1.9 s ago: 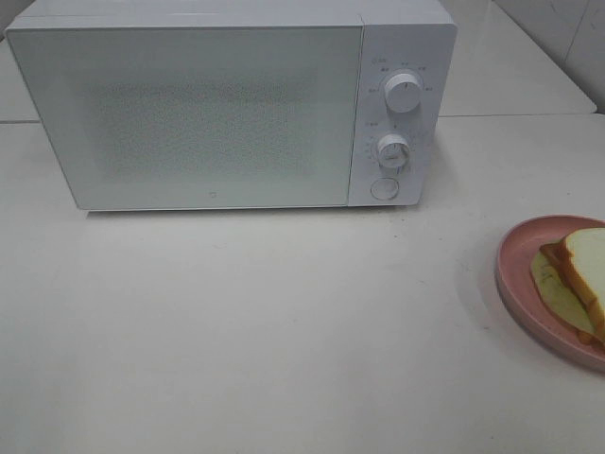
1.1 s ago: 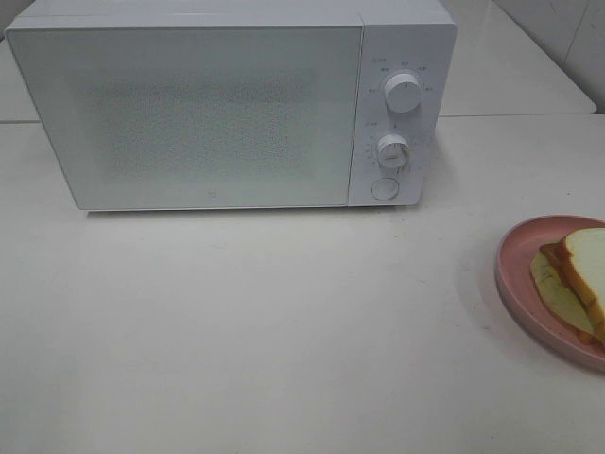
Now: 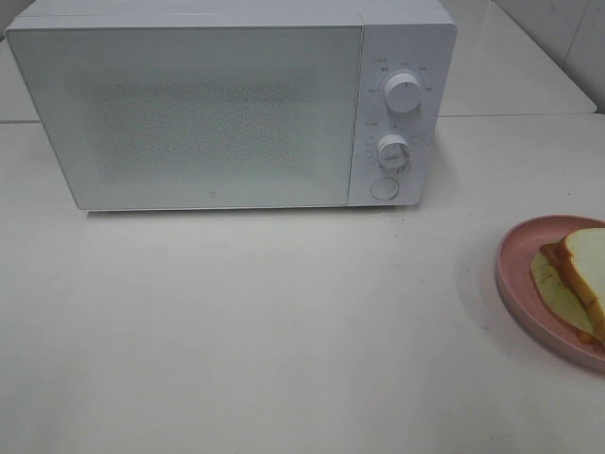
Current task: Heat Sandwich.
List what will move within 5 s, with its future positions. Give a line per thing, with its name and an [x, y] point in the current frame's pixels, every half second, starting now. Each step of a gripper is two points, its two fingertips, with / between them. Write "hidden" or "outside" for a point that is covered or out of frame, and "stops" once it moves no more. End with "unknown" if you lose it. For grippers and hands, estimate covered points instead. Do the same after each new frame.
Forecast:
black robot gripper: outside outside [586, 106]/[594, 106] [546, 128]/[554, 128] [490, 180]/[497, 180] [454, 206]/[461, 206] [442, 211]/[448, 213] [442, 209]/[447, 214] [434, 209]/[436, 215] [425, 210]/[426, 215] [412, 204]/[412, 209]

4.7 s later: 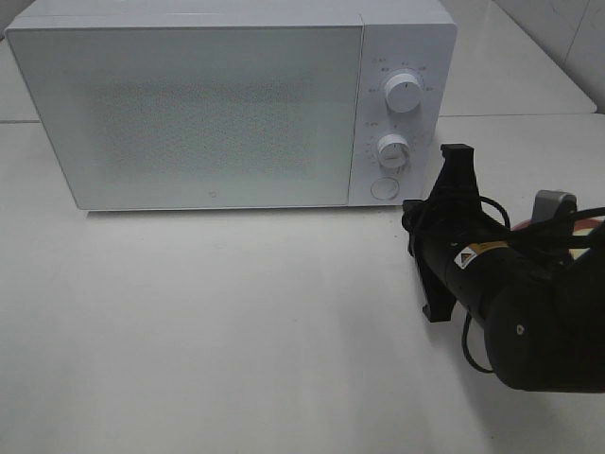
white microwave door: [201, 117] [201, 117] [201, 117] [201, 117] [198, 123] [173, 165] [115, 209] [106, 216] stops
black robot gripper: [422, 210]/[422, 216] [406, 200]/[406, 205] [390, 190]/[390, 195] [387, 187]/[387, 191] [384, 186]/[384, 191] [382, 186]/[382, 191] [382, 186]/[382, 191] [389, 185]/[389, 190] [385, 199]/[386, 203] [385, 234]/[388, 238] [415, 309]/[421, 312]

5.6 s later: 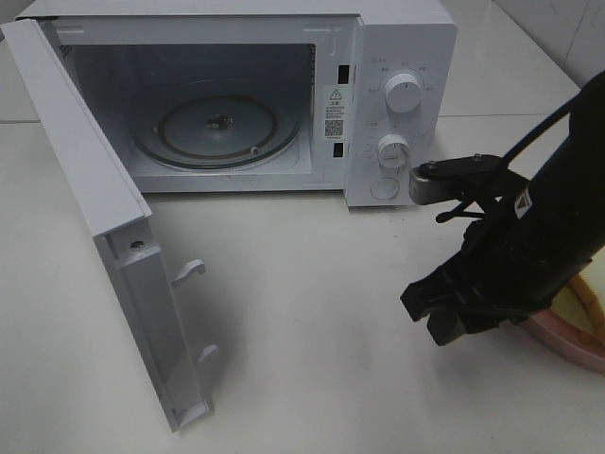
pink plate: [588, 294] [588, 294] [588, 294] [588, 294] [588, 294] [588, 294] [591, 296] [597, 295] [602, 292] [601, 295] [599, 299]
black robot gripper: [439, 341]/[446, 342] [430, 300]/[510, 287] [493, 289]/[577, 276] [486, 306]/[566, 290] [479, 323]/[556, 303] [479, 334]/[549, 311] [501, 324]/[527, 310] [518, 324]/[532, 312] [537, 323]/[549, 312] [545, 335]/[555, 322] [547, 350]/[557, 335]

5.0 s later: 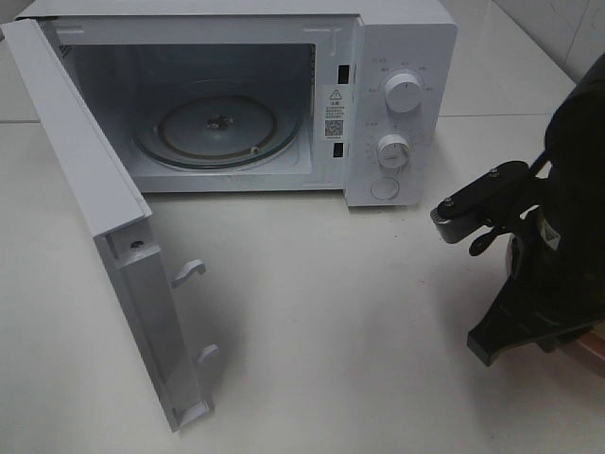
pink plate: [599, 299] [565, 291] [520, 276] [458, 249] [396, 232] [361, 225] [338, 221] [328, 219] [294, 212] [261, 193] [231, 168]
sandwich: [603, 287] [572, 273] [529, 255] [466, 230] [401, 216] [358, 207] [332, 201] [325, 199] [294, 194] [262, 177] [235, 154]
black robot gripper: [547, 350]/[557, 335] [542, 341]/[548, 324] [525, 325]/[529, 307] [492, 299]/[493, 281] [451, 278]/[447, 261] [425, 269]/[421, 252] [412, 259]/[405, 243] [406, 250]/[398, 235] [364, 240]/[358, 226] [323, 216]/[318, 203] [288, 187]/[283, 175]

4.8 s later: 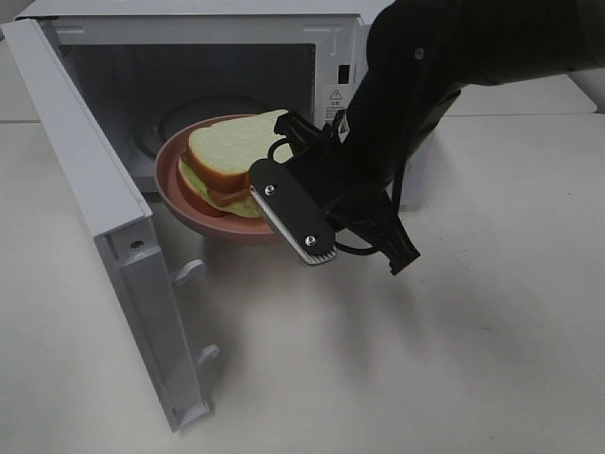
pink plate: [241, 180] [216, 151] [219, 137] [222, 123] [230, 113] [231, 120] [228, 126] stops
sandwich: [245, 164] [221, 139] [222, 126] [223, 113] [230, 104] [233, 111] stops
black robot gripper: [301, 199]/[295, 186] [269, 168]/[265, 157] [263, 157]/[259, 146] [256, 145]/[253, 135] [257, 138]/[254, 128] [256, 144]/[254, 133] [250, 170]/[248, 118] [255, 175]/[253, 109] [272, 184]/[276, 102] [302, 208]/[312, 110] [341, 238]/[360, 135]

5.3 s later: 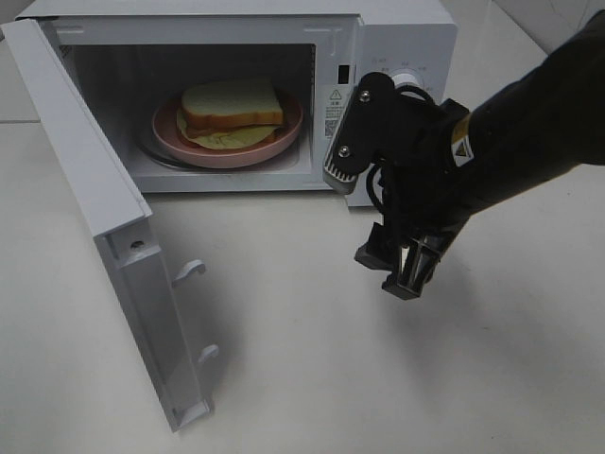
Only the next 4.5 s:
black robot gripper: [364, 255]/[389, 149] [439, 285]/[477, 178] [514, 316]/[564, 207] outside outside outside outside outside outside outside

